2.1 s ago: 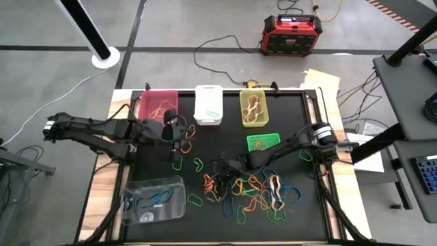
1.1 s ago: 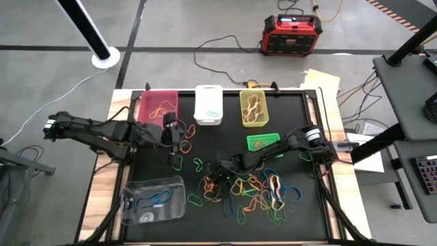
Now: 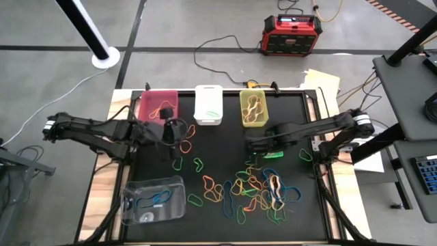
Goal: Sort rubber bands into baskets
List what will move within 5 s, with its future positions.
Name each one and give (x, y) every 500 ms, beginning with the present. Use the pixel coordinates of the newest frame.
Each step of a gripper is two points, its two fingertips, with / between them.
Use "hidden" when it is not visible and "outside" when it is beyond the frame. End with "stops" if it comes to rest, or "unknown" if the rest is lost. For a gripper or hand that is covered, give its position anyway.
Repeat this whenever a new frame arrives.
yellow rubber band: (238, 187) (238, 187) (238, 187) (238, 187) (238, 187) (238, 187) (238, 187) (235, 181) (230, 172) stops
left gripper: (171, 161)/(178, 160) (172, 156)/(178, 155) stops
right gripper: (251, 156)/(253, 158) (257, 153)/(259, 154) (257, 150)/(264, 153) (250, 161)/(257, 164) (244, 171)/(251, 175) (238, 180)/(245, 183) (236, 180)/(241, 183) (234, 175)/(236, 177) (230, 169)/(232, 170) stops

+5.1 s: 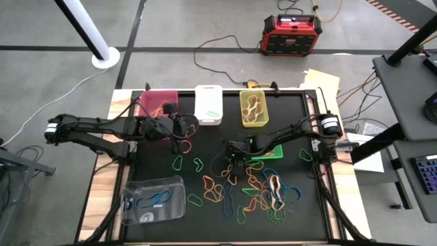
green rubber band: hidden (226, 161) (212, 118) (210, 112) (208, 111) (214, 110) stops
left gripper: (174, 154)/(180, 153) (174, 154)/(180, 153) (177, 144)/(182, 143) (175, 129)/(180, 128) (175, 126)/(180, 125) (178, 134)/(183, 132) (182, 143)/(189, 142) (186, 145)/(196, 142) (190, 143)/(201, 139) (191, 146)/(203, 141) (193, 146)/(201, 142)
right gripper: (231, 168)/(234, 169) (228, 160)/(230, 161) (214, 113)/(216, 115) (212, 109)/(214, 111) (208, 109)/(210, 110) (210, 113)/(218, 116) (220, 126)/(227, 130) (228, 128)/(235, 137) (230, 121)/(239, 136) stops

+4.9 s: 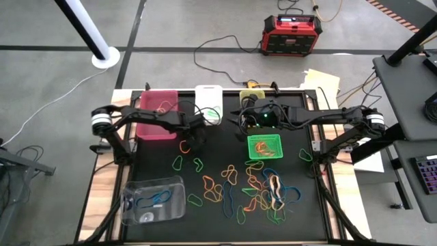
orange rubber band: hidden hidden hidden hidden hidden hidden hidden (210, 140) (214, 138) (212, 139) (228, 142)
left gripper: (193, 146)/(201, 141) (195, 146)/(198, 145) (196, 143)/(199, 142) (194, 143)/(203, 142) (193, 145)/(203, 142) (195, 146)/(200, 144) (196, 146)/(199, 145) (203, 142)/(205, 140) (208, 141)/(209, 139) (208, 141)/(209, 139) (205, 143)/(208, 137)
right gripper: (229, 121)/(239, 136) (229, 121)/(239, 136) (229, 121)/(239, 136) (230, 122)/(239, 136) (230, 122)/(239, 137) (230, 122)/(239, 137) (230, 122)/(239, 137) (231, 133)/(240, 142) (223, 136)/(229, 148) (215, 137)/(219, 145) (229, 140)/(230, 142)

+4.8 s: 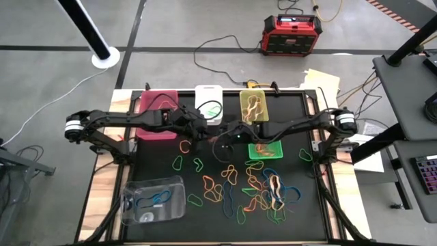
orange rubber band: (213, 139) (251, 145) hidden (257, 143) stops
blue rubber band: (228, 200) (228, 200) (228, 200) (228, 200) (228, 200) (228, 200) (228, 200) (226, 199) (209, 193) (181, 193) (172, 195)
left gripper: (206, 142)/(209, 137) (202, 143)/(207, 138) (200, 159)/(207, 154) (203, 180)/(209, 173) (215, 197)/(219, 188) (224, 206)/(229, 198) (229, 206)/(231, 202) (225, 202)/(227, 199) (205, 193)/(206, 190) (179, 191)/(180, 189) (169, 194)/(175, 191)
right gripper: (214, 138)/(216, 140) (250, 143)/(252, 145) (253, 146)/(258, 149) (255, 167)/(263, 171) (257, 182)/(265, 187) (258, 189)/(266, 193) (259, 191)/(266, 195) (260, 191)/(266, 195) (261, 192)/(266, 195) (259, 194)/(262, 196) (257, 195)/(260, 197)

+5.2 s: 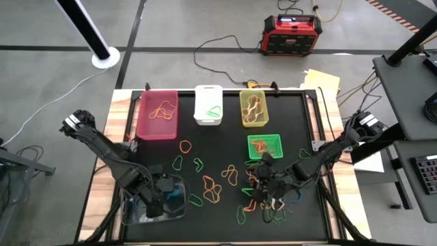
yellow rubber band: (229, 174) (229, 174) (229, 174) (229, 174) (228, 175) (227, 175) (219, 169) (214, 168) stops
left gripper: (168, 195)/(177, 190) (161, 191)/(171, 188) (154, 188)/(165, 185) (156, 190)/(166, 187) (159, 187)/(169, 184) (162, 184)/(171, 181) (162, 184)/(171, 181) (162, 188)/(170, 184) (166, 191)/(175, 187) (169, 189)/(177, 185) (176, 182)/(183, 175)
right gripper: (257, 195)/(259, 197) (249, 183)/(253, 186) (240, 172)/(247, 175) (231, 174)/(237, 179) (226, 174)/(231, 180) (227, 175)/(229, 177) (221, 168)/(223, 170) (219, 166)/(221, 168) (217, 167)/(221, 172) (215, 167)/(219, 172) (215, 167)/(217, 169)

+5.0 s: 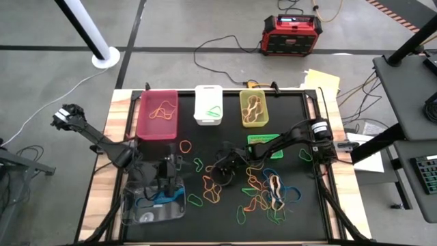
yellow rubber band: (213, 169) (205, 163) (198, 159) (197, 159) (197, 158) hidden hidden hidden (158, 113) stops
left gripper: (176, 182)/(183, 175) (183, 173)/(185, 164) (188, 164)/(187, 154) (190, 160)/(189, 153) (192, 156)/(191, 153) (172, 138)/(174, 136) (170, 144)/(173, 142) (172, 157)/(178, 155) (175, 168)/(181, 166) (173, 172)/(181, 171) (173, 172)/(181, 171)
right gripper: (215, 167)/(217, 169) (209, 162)/(211, 164) (205, 156)/(207, 160) (207, 151)/(209, 159) (208, 147)/(211, 158) (215, 143)/(218, 155) (223, 152)/(227, 162) (231, 165)/(236, 172) (240, 179)/(247, 184) (251, 196)/(259, 199) (253, 199)/(261, 202)

